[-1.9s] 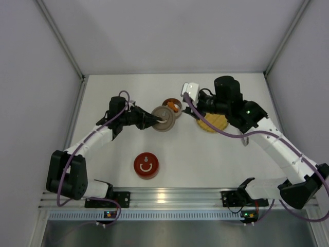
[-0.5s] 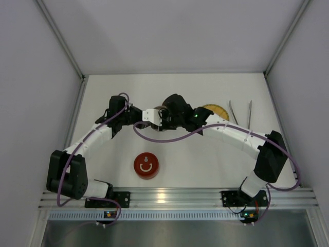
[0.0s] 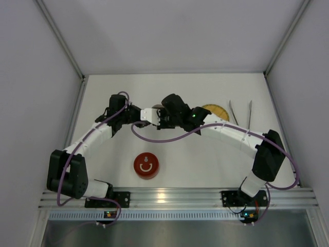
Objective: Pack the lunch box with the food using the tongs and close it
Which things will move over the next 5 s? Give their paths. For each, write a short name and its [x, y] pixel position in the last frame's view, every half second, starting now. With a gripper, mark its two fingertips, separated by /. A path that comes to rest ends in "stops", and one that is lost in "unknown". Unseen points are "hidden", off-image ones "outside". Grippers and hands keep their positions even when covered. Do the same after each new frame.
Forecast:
beige round lid: [160, 117] [166, 109] [170, 105] [171, 102] [172, 103] [172, 106] [171, 107] [172, 107] [173, 107] [174, 111] [175, 116]
beige round lunch box with food: hidden [172, 109] [172, 109] [172, 109] [172, 109] [172, 109] [172, 110] [172, 110] [173, 110] [174, 114] [175, 118]
robot's left gripper: [160, 118]/[160, 117] [152, 125]/[156, 108] [129, 110]/[133, 95] [130, 112]/[135, 97] [130, 112]/[135, 98] [130, 113]/[135, 99] [131, 114]/[136, 100] [131, 114]/[136, 100] [131, 115]/[136, 101] stops
robot's right gripper: [161, 120]/[161, 120] [161, 115]/[161, 115] [177, 97]/[177, 97] [172, 98]/[173, 98] [174, 102]/[175, 101] [173, 106]/[173, 105] [173, 106]/[173, 105] [170, 103]/[172, 101] [171, 104]/[171, 104] [171, 111]/[171, 111] [173, 114]/[173, 114]

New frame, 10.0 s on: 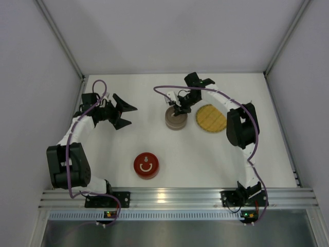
beige round lid: [176, 116] [176, 117] [178, 118] [180, 122] [176, 137] [176, 147] [178, 152] [179, 157] stops
beige round lunch box with food: [176, 119] [176, 119] [178, 120] [180, 124] [177, 138] [176, 148] [178, 153] [179, 158] stops
robot's left gripper: [131, 122]/[137, 109] [131, 122]/[137, 109] [131, 122]/[136, 109] [128, 122]/[134, 109] [126, 122]/[132, 109] [125, 122]/[131, 109] [124, 122]/[131, 110] [123, 121]/[130, 110] [121, 122]/[129, 112] [119, 123]/[129, 114] [118, 123]/[129, 115]
robot's right gripper: [175, 116]/[174, 115] [175, 116]/[174, 115] [174, 115]/[174, 115] [178, 117]/[178, 117] [176, 134]/[176, 134] [173, 144]/[174, 143] [173, 153]/[178, 148] [178, 164]/[181, 157] [182, 167]/[183, 160] [178, 168]/[178, 162] [177, 171]/[177, 168]

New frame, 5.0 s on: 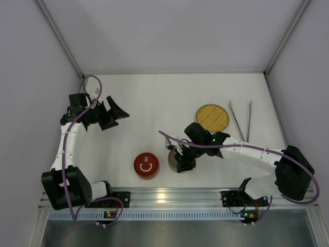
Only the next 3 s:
robot's left gripper: [118, 123]/[129, 115] [118, 123]/[129, 116] [118, 123]/[129, 116] [118, 124]/[129, 117] [117, 123]/[128, 117] [107, 121]/[122, 121] [104, 130]/[119, 132]
robot's right gripper: [177, 171]/[177, 169] [179, 152]/[179, 152] [180, 151]/[181, 150] [178, 159]/[178, 157] [177, 155]/[179, 147] [206, 123]/[221, 115] [221, 129]/[238, 123]

